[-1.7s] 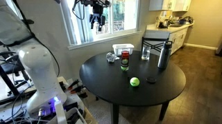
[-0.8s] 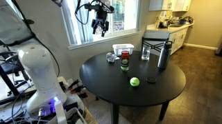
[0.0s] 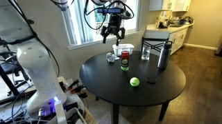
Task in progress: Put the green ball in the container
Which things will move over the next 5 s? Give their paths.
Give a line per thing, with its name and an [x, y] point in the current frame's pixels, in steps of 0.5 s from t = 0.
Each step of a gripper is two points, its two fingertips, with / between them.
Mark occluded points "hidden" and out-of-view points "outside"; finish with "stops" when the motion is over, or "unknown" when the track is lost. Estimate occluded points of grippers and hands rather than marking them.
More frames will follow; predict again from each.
gripper: [117, 45]/[105, 43] [121, 53]/[108, 50] [121, 53]/[109, 50] [121, 54]/[109, 51] [129, 67]/[116, 64] [139, 79]/[126, 76] [141, 82]/[129, 79] [141, 85]/[130, 82] [141, 86]/[130, 84] [140, 84]/[129, 82] [138, 84]/[130, 83]

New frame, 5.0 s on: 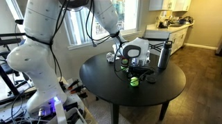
green tennis ball: [134, 82] [135, 77] [133, 68] [130, 59] [127, 51] [126, 46] stops
gripper: [138, 84]/[130, 83] [139, 80]/[132, 79] [137, 71]/[130, 71] [133, 62]/[126, 63] [130, 51]/[124, 54] [130, 47]/[124, 50] [128, 45]/[122, 49] [128, 46]/[122, 49] [127, 47]/[121, 50] [127, 47]/[121, 50] [129, 45]/[123, 48]

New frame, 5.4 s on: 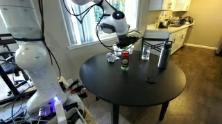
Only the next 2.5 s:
green tennis ball: [125, 46] [125, 48] [125, 52] [125, 55] stops

